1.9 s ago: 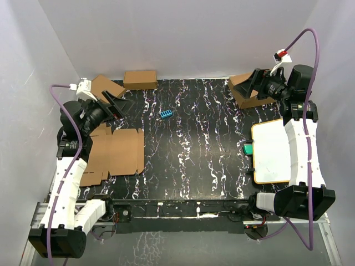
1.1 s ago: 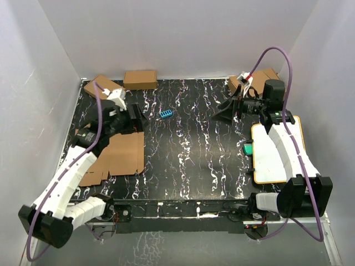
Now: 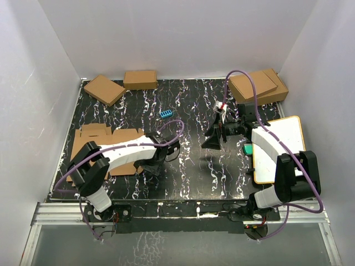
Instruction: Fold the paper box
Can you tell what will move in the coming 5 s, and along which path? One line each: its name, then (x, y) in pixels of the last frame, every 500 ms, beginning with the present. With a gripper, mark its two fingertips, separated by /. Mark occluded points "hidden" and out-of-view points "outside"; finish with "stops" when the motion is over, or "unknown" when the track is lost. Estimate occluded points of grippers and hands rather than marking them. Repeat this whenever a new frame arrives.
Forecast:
brown cardboard box blank: (106, 154) (106, 154) (106, 154) (106, 154) (123, 150) (151, 142) (171, 136) (178, 135) (177, 140) (182, 144) (183, 153)
robot's left gripper: (137, 168)/(148, 173) (135, 170)/(143, 175) (135, 170)/(141, 173) (138, 168)/(139, 169) (156, 152)/(157, 153) (185, 131)/(186, 131) (197, 121)/(198, 120) (201, 116)/(202, 116) (190, 117)/(204, 112) (142, 109)/(158, 111) (147, 124)/(154, 127)
robot's right gripper: (201, 145)/(204, 134) (205, 144)/(208, 133) (207, 143)/(210, 133) (207, 143)/(210, 133) (207, 142)/(209, 133) (196, 150)/(199, 139) (193, 139)/(202, 129) (196, 129)/(199, 127) (201, 129)/(201, 128) (204, 132)/(204, 132) (204, 138)/(204, 137)

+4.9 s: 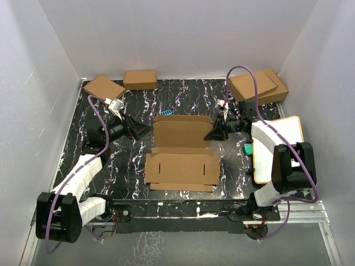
brown cardboard box blank: (183, 153) (183, 154) (183, 157) (183, 160) (183, 161) (182, 163) (182, 162) (180, 152) (180, 146) stops
robot's left gripper: (145, 123)/(154, 127) (151, 127)/(156, 129) (156, 122)/(160, 127) (164, 134)/(166, 138) (164, 134)/(166, 137) (164, 136)/(165, 138) (164, 137)/(164, 137) (153, 134)/(153, 134) (153, 129)/(154, 130) (154, 130)/(155, 131) (153, 134)/(154, 135)
robot's right gripper: (204, 138)/(204, 137) (204, 138)/(204, 137) (203, 138)/(203, 137) (200, 141)/(200, 140) (200, 142)/(200, 142) (200, 143)/(200, 142) (200, 144)/(200, 142) (207, 137)/(209, 128) (207, 139)/(212, 133) (207, 136)/(208, 136) (207, 137)/(208, 137)

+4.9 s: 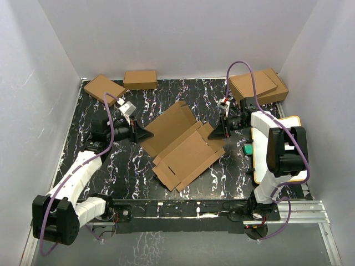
brown cardboard box blank: (181, 146) (181, 146) (181, 140) (182, 132) (183, 130) (183, 128) (183, 128) (183, 127) (183, 127) (184, 130) (184, 131)
robot's left gripper: (153, 133)/(154, 134) (153, 137)/(154, 138) (152, 135)/(153, 136) (155, 128)/(155, 128) stops
robot's right gripper: (207, 137)/(208, 137) (207, 137)/(207, 136) (208, 133)/(210, 127) (216, 109)/(219, 100) (211, 106)/(212, 104) (207, 113)/(207, 110) (203, 117)/(203, 113) (203, 118)/(203, 113) (202, 120)/(201, 115) (201, 121)/(201, 120) (201, 120)/(201, 119)

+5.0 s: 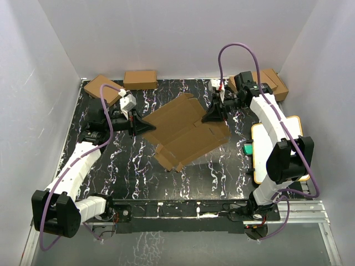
brown cardboard box blank: (184, 131) (181, 141) (177, 140) (176, 138) (175, 137) (175, 137) (174, 136) (175, 136) (175, 136) (175, 136) (172, 132)
robot's left gripper: (156, 126)/(157, 127) (153, 132)/(153, 132) (149, 131)/(150, 132) (147, 130)/(148, 131) stops
robot's right gripper: (201, 120)/(201, 119) (222, 121)/(227, 111) (226, 128)/(228, 127) (216, 136)/(217, 135) (212, 140)/(213, 139) (209, 142)/(210, 141) (207, 143)/(209, 142) (207, 143)/(210, 141) (205, 143)/(207, 142) (206, 143)/(206, 143) (221, 131)/(226, 126)

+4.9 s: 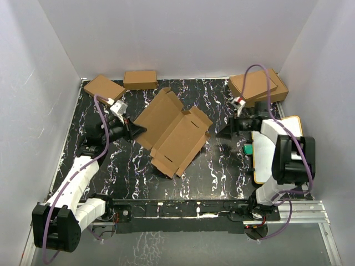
brown cardboard box blank: (172, 132) (168, 133) (166, 135) (164, 138) (163, 141) (164, 141) (167, 140) (169, 140) (171, 140) (174, 142) (174, 142)
robot's left gripper: (146, 128)/(147, 128) (144, 131)/(145, 131) (142, 134)/(143, 134) (138, 141)/(139, 140) (139, 143)/(140, 142) (141, 140)/(142, 140) (150, 138)/(151, 137) (150, 137)/(151, 137) (151, 137)/(152, 137) stops
robot's right gripper: (215, 135)/(220, 130) (216, 140)/(218, 140) (203, 142)/(208, 144) (198, 141)/(204, 145) (192, 143)/(197, 145) (189, 146)/(192, 146) (186, 148)/(191, 147) (185, 148)/(190, 148) (190, 150)/(193, 149) (198, 151)/(200, 149) (201, 151)/(203, 149)

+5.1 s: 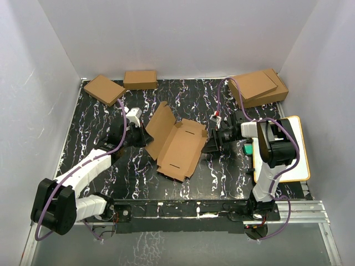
brown cardboard box blank: (174, 142) (174, 142) (173, 141) (172, 140) (171, 140) (170, 140) (170, 140) (170, 140) (175, 139) (179, 139) (181, 138)
robot's left gripper: (153, 139)/(154, 139) (157, 138)/(157, 138) (160, 139)/(161, 139) (161, 139)/(162, 139) (161, 139)/(162, 139) (162, 139)/(162, 139) (162, 139)/(163, 139) (163, 139)/(163, 139) (159, 134)/(159, 134) (159, 132)/(160, 132) (160, 132)/(161, 132)
robot's right gripper: (201, 151)/(203, 149) (194, 151)/(196, 150) (192, 151)/(194, 149) (187, 149)/(189, 147) (185, 148)/(188, 147) (183, 148)/(185, 147) (182, 147)/(184, 147) (182, 148)/(185, 148) (197, 147)/(199, 143) (203, 138)/(205, 129) (202, 138)/(202, 124)

